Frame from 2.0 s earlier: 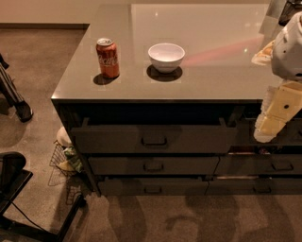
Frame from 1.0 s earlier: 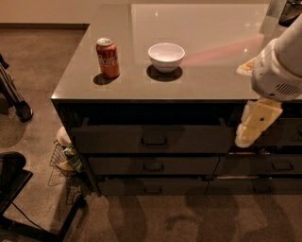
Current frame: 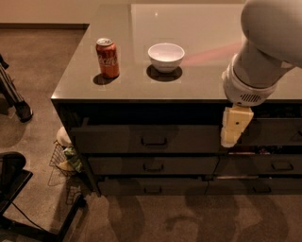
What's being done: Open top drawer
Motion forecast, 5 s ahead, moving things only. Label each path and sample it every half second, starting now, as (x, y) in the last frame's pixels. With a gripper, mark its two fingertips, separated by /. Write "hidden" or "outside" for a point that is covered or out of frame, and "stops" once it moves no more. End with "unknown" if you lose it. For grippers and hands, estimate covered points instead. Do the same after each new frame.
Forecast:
gray drawer with metal handle: (154, 135) (154, 135) (154, 135) (154, 135) (154, 135) (154, 135) (154, 134) (154, 142) (154, 145) stops
robot gripper with yellow fingers: (227, 145)/(224, 77) (208, 161)/(210, 96) (186, 173)/(190, 113) (183, 171)/(186, 115) (184, 171)/(187, 118) (185, 160)/(187, 127) (186, 147)/(187, 136) (193, 149)/(193, 141) stops

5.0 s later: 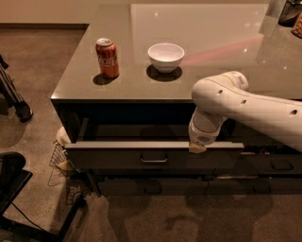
gray drawer with metal handle: (154, 145) (154, 145) (154, 145) (154, 147) (154, 147) (154, 148) (154, 151) (155, 160) (155, 159) (155, 160) (155, 162)
robot gripper with yellow fingers: (192, 150)/(193, 142) (192, 150)/(193, 142) (192, 155)/(193, 138) (192, 162)/(194, 132) (193, 170)/(194, 125) (195, 176)/(196, 126) (199, 177)/(200, 147) (203, 185)/(204, 150) (203, 182)/(203, 157) (204, 184)/(204, 163) (204, 188)/(204, 167)

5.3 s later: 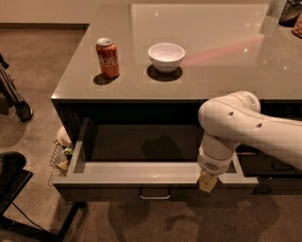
gray drawer with metal handle: (155, 163) (155, 167) (155, 169) (155, 175) stops
robot gripper with yellow fingers: (205, 190)/(204, 170) (207, 195)/(206, 182) (208, 197)/(207, 190) (209, 200)/(206, 193) (209, 201)/(206, 194) (209, 201)/(206, 194) (200, 230)/(203, 163) (204, 228)/(206, 158) (211, 206)/(212, 142) (211, 170)/(209, 154) (208, 168)/(205, 164)

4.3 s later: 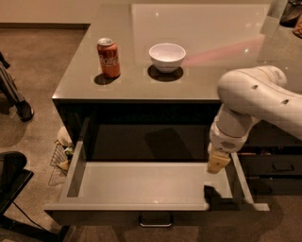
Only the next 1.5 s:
gray drawer with metal handle: (155, 176) (155, 176) (155, 181) (156, 187)
robot gripper with yellow fingers: (212, 171)/(210, 151) (209, 169)/(206, 161) (207, 180)/(204, 177) (206, 199)/(202, 195)

